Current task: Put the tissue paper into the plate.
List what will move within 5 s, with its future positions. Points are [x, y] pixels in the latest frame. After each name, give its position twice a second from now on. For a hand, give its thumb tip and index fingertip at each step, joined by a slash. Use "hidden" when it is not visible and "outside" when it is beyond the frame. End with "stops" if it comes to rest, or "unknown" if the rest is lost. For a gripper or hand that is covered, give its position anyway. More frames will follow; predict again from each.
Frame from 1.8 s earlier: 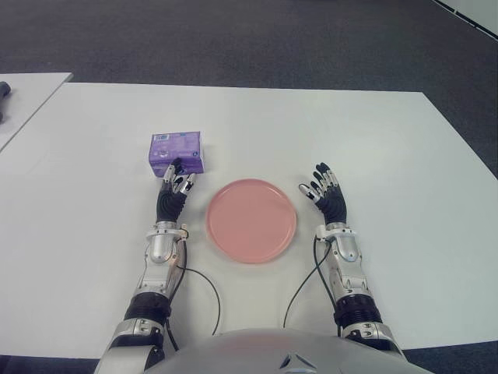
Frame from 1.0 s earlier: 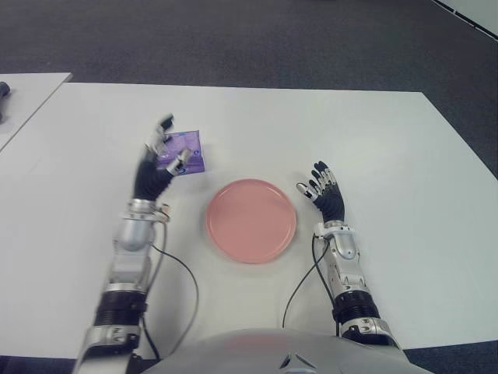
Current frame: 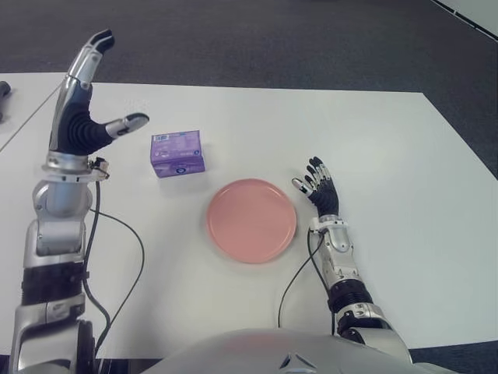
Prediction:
left robot hand: [148, 118]/[111, 32] [165, 108]/[143, 44] [182, 131]/[170, 83] [195, 153]/[190, 116] [199, 167]/[196, 133] [198, 171]/[196, 136] [197, 171]/[194, 137] [195, 170]/[191, 135] [186, 170]/[189, 133] [178, 169]/[186, 130] [173, 169]/[183, 130]

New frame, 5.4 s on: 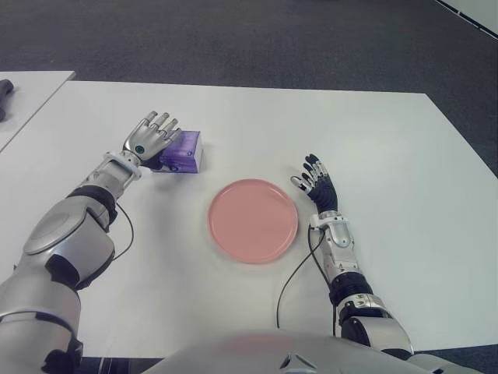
purple tissue pack: [175, 151] [176, 151] [176, 151] [178, 152] [182, 152] [186, 153] stops
left robot hand: [171, 169]/[181, 130] [170, 170]/[177, 132] [172, 170]/[180, 132] [176, 173]/[184, 135] [184, 176]/[189, 138] [192, 178]/[194, 140] [194, 178]/[195, 140] [194, 178]/[195, 140] [191, 178]/[193, 140] [189, 176]/[192, 142] [188, 174]/[191, 144]
right robot hand: [291, 178]/[312, 154] [293, 178]/[313, 155] [293, 180]/[314, 156] [294, 181]/[314, 157] [294, 182]/[315, 158] [295, 183]/[315, 159] [295, 183]/[315, 159] [296, 184]/[316, 160] [296, 184]/[317, 160] stops

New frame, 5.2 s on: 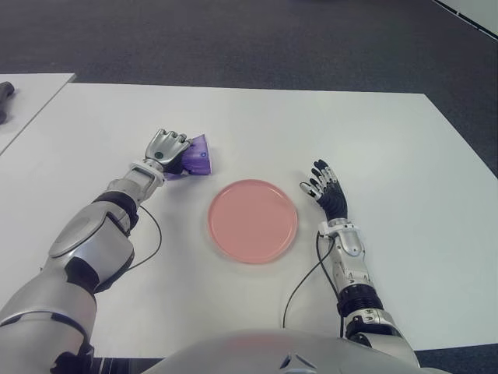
purple tissue pack: [185, 157] [188, 158] [191, 157] [200, 149] [220, 132] [244, 136] [266, 170] [263, 209] [256, 219] stops
left robot hand: [188, 173]/[191, 145] [191, 173]/[193, 145] [195, 172]/[195, 144] [206, 164]/[202, 135] [226, 149]/[220, 115] [248, 156]/[247, 118] [262, 189]/[273, 151] [257, 225]/[278, 190] [250, 233]/[275, 200] [246, 234]/[272, 201] [245, 232]/[272, 201]

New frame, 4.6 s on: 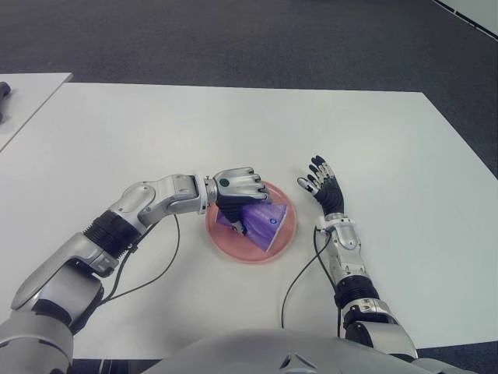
left robot hand: [245, 234]/[272, 201] [244, 231]/[272, 200] [244, 231]/[270, 200] [247, 235]/[269, 199] [250, 238]/[267, 197] [250, 238]/[272, 196] [252, 233]/[279, 185] [259, 211]/[278, 156] [261, 187]/[270, 130] [244, 147]/[243, 89] [211, 97]/[188, 60]

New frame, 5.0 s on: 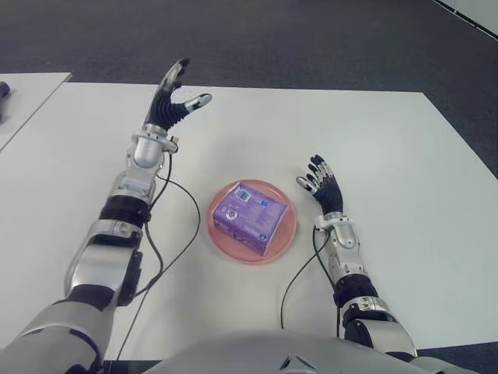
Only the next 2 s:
left robot hand: [211, 97]/[188, 60] [201, 115]/[177, 92] [201, 134]/[179, 117] [207, 154]/[189, 139] [211, 166]/[195, 152]

